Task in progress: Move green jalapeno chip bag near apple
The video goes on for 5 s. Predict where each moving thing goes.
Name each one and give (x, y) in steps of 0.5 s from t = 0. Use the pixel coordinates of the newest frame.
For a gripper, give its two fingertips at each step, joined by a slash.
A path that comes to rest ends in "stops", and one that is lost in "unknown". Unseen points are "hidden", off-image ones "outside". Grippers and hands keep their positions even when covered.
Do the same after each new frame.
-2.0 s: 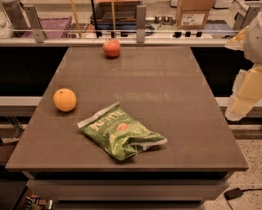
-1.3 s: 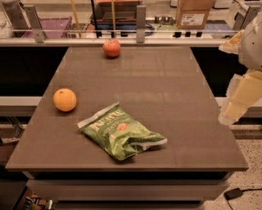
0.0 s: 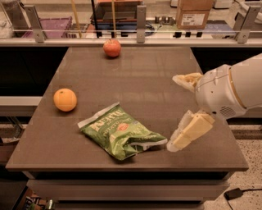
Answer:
green jalapeno chip bag: (121, 132) (121, 132) (121, 132) (121, 132) (121, 132) (120, 130) (119, 123) (119, 122) (120, 122) (123, 116) (130, 105)
robot gripper: (173, 78)/(172, 149) (159, 86)/(158, 154) (149, 91)/(148, 157) (142, 94)/(141, 159) (136, 99)/(135, 159) (132, 107)/(132, 154) (130, 118)/(128, 140) (130, 119)/(129, 136) (130, 121)/(129, 132) (133, 115)/(132, 125) (138, 101)/(138, 112)

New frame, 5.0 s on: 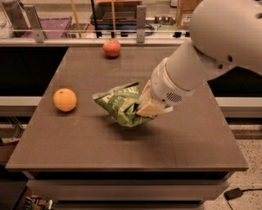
green jalapeno chip bag: (130, 105) (139, 90) (150, 69) (161, 47) (167, 29) (165, 31) (160, 37) (157, 39) (152, 39) (148, 45) (145, 49)
robot gripper: (138, 101)/(138, 112) (146, 86)/(145, 96) (156, 65)/(154, 75) (164, 43)/(163, 53) (169, 24)/(168, 34) (167, 26)/(166, 36) (163, 33)/(161, 42) (158, 35)/(157, 43) (154, 34)/(153, 43) (150, 39)/(149, 47) (147, 43)/(146, 51)

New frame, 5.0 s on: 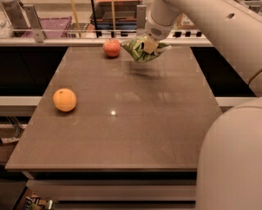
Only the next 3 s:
green jalapeno chip bag: (145, 49) (146, 49) (147, 50) (148, 53) (148, 54) stops
robot gripper: (147, 43)/(146, 51) (147, 43)/(146, 51) (148, 45)/(147, 53) (149, 47)/(149, 55) (149, 47)/(148, 58) (148, 46)/(147, 61) (147, 44)/(147, 64)

